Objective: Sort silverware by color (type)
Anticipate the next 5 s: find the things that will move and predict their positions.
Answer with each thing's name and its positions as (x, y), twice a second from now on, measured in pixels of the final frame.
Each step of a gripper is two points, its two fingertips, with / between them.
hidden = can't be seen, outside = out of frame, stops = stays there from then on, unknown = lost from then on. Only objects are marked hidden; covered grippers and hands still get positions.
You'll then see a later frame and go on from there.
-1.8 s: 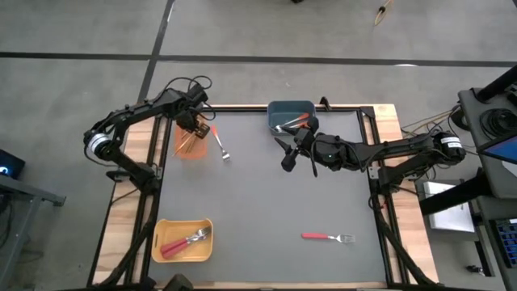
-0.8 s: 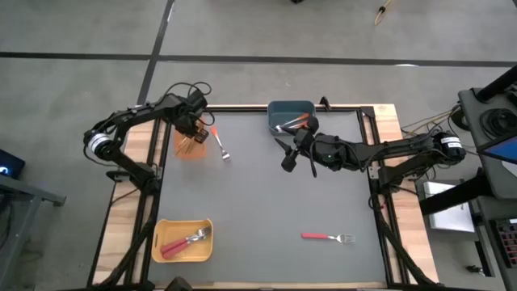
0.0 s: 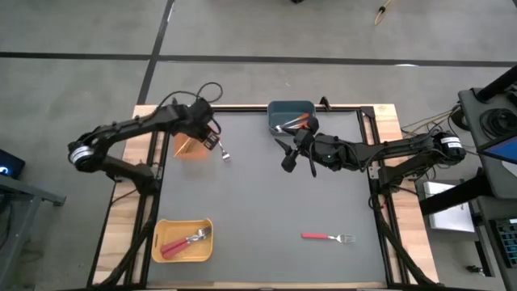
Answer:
pink-handled fork: (328, 237) (328, 237) (328, 237) (328, 237) (328, 237) (328, 237) (328, 237) (327, 236) (316, 221) (297, 197) (277, 172)
robot's left gripper: (205, 133)/(206, 134) (232, 152)/(232, 154) (234, 162)/(234, 164) (235, 163)/(235, 165) (236, 161)/(236, 164) (236, 161)/(236, 164) (236, 162)/(236, 164) (236, 161)/(236, 164) (238, 162)/(238, 165) (241, 161)/(241, 166) (247, 165)/(247, 174)
robot's right gripper: (275, 139)/(281, 130) (277, 143)/(283, 136) (269, 154)/(275, 147) (286, 181)/(290, 173) (304, 213)/(305, 203) (321, 239)/(321, 230) (322, 240)/(322, 233) (321, 241)/(321, 233) (303, 220)/(303, 219) (276, 179)/(276, 178) (261, 164)/(261, 163)

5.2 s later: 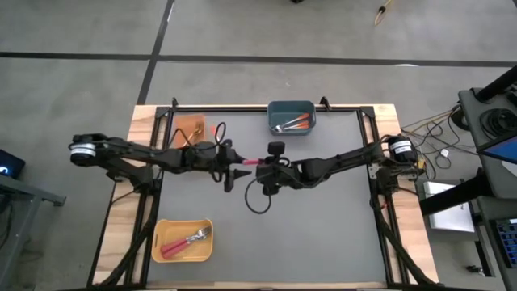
pink-handled fork: (270, 162) (269, 162) (268, 162) (266, 162) (257, 161) (245, 157) stops
robot's left gripper: (250, 163)/(251, 172) (252, 160)/(254, 167) (253, 161)/(254, 163) (253, 161)/(253, 162) (249, 160)/(249, 160) (233, 156)/(233, 157) (228, 153)/(228, 154) (231, 153)/(231, 154) (231, 153)/(231, 154) (231, 153)/(231, 155) (234, 155)/(234, 157)
robot's right gripper: (259, 162)/(259, 161) (258, 162)/(258, 161) (258, 162)/(258, 161) (258, 164)/(259, 159) (262, 166)/(263, 159) (279, 159)/(281, 153) (276, 164)/(279, 155) (263, 159)/(267, 149) (265, 151)/(265, 151) stops

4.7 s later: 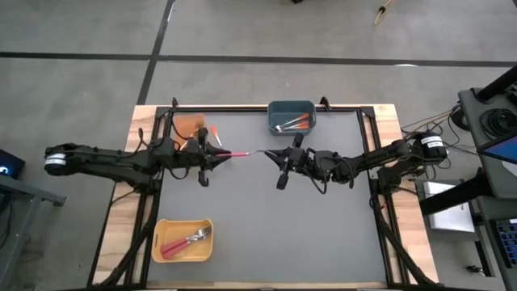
pink-handled fork: (246, 154) (247, 155) (249, 157) (251, 155) (254, 150) stops
robot's left gripper: (231, 153)/(231, 155) (236, 156)/(236, 159) (236, 153)/(237, 164) (236, 148)/(238, 159) (247, 143)/(250, 155) (258, 140)/(261, 152) (263, 140)/(266, 151) (263, 143)/(266, 152) (262, 144)/(265, 152) (261, 144)/(263, 152) (260, 144)/(262, 149)
robot's right gripper: (265, 152)/(265, 152) (265, 153)/(265, 153) (265, 155)/(265, 155) (272, 149)/(272, 149) stops

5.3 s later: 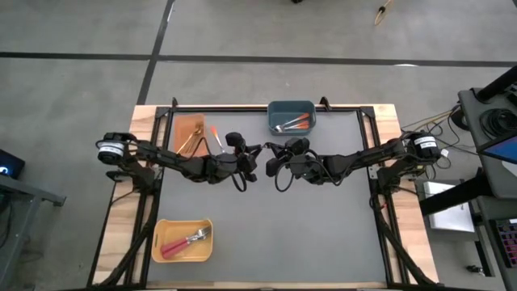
pink-handled fork: (254, 150) (251, 154) (245, 162) (242, 166) (242, 166) (243, 166) (244, 167) (234, 168) (229, 171) stops
robot's left gripper: (261, 146)/(261, 148) (261, 147)/(261, 147) (258, 159)/(258, 159) (255, 170)/(255, 170) (251, 171)/(251, 173) (254, 165)/(255, 173) (255, 167)/(255, 168) (252, 162)/(252, 162) (237, 172)/(237, 172) stops
robot's right gripper: (271, 145)/(271, 145) (270, 145)/(271, 145) (270, 148)/(274, 145) (271, 148)/(275, 145) (272, 149)/(276, 146) (272, 150)/(277, 146) (273, 150)/(278, 147) (273, 155)/(277, 150) (258, 176)/(258, 170) (242, 177)/(243, 171) (234, 176)/(235, 165)

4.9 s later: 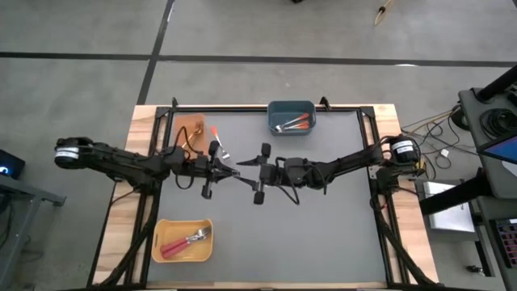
pink-handled fork: (230, 173) (232, 172) (240, 162) (248, 150) (249, 150) (249, 150) (248, 153) (246, 156) (232, 171) (191, 211) (177, 228)
robot's left gripper: (238, 172)/(238, 172) (239, 172)/(239, 172) (239, 160)/(240, 166) (239, 148)/(242, 157) (248, 145)/(252, 153) (251, 146)/(253, 151) (253, 148)/(254, 149) (251, 152)/(251, 154) (235, 168)/(235, 169) (193, 210)/(193, 212) (177, 226)/(178, 228)
robot's right gripper: (235, 176)/(237, 164) (233, 170)/(233, 169) (238, 161)/(238, 161) (252, 143)/(252, 143) (252, 143)/(252, 143) (254, 140)/(254, 140) (254, 141)/(254, 141) (253, 145)/(259, 139) (266, 166)/(271, 155) (278, 182)/(281, 171) (278, 182)/(281, 171)

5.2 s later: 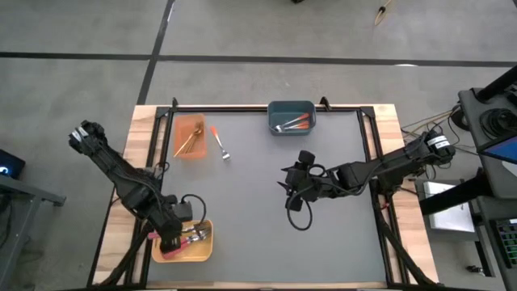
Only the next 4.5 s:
pink-handled fork: (178, 231) (179, 234) (180, 237) (180, 237) (185, 241) stops
robot's left gripper: (180, 232)/(180, 234) (183, 235)/(183, 237) (183, 240)/(184, 242) (183, 240)/(183, 242) (184, 242)/(184, 245) (200, 232)/(200, 235) (227, 198)/(226, 201) (227, 177)/(227, 180) (226, 159)/(226, 162) (223, 145)/(223, 147)
robot's right gripper: (278, 182)/(281, 171) (278, 182)/(281, 171) (278, 182)/(281, 171) (278, 182)/(281, 171) (278, 182)/(281, 172) (276, 182)/(279, 171) (268, 179)/(272, 168) (267, 171)/(272, 161) (271, 170)/(275, 160) (265, 155)/(271, 146)

